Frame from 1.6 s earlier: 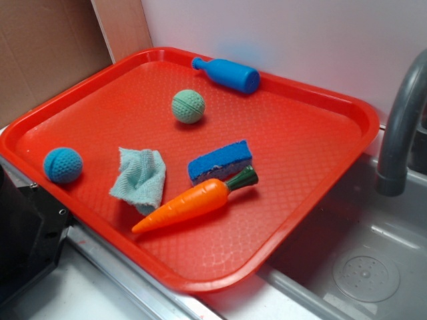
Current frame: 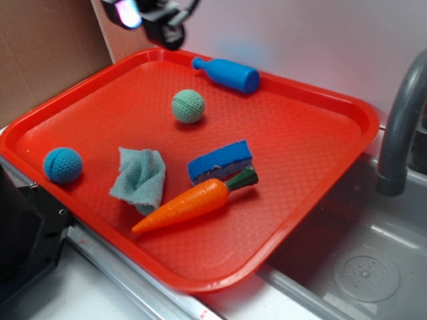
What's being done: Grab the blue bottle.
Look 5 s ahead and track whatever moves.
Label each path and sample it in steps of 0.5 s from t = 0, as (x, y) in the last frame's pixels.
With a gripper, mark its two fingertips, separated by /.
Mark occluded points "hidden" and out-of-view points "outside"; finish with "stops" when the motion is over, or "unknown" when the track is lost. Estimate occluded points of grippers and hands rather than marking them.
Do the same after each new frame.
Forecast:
blue bottle: (229, 74) (229, 74) (229, 74) (229, 75) (227, 75) (223, 74) (224, 74) (223, 74) (219, 78) (212, 84) (206, 89)
green ball: (188, 107) (188, 107) (188, 107) (188, 107) (188, 107) (186, 108) (181, 110) stops
robot's right gripper: (135, 27)/(169, 41) (200, 40)/(244, 34) (214, 51)/(257, 48) (203, 62)/(245, 62) (190, 77)/(233, 74) (172, 98)/(217, 97) (180, 59)/(225, 57) (188, 58)/(231, 57) (201, 59)/(243, 59) (199, 71)/(241, 71) (193, 89)/(228, 88)

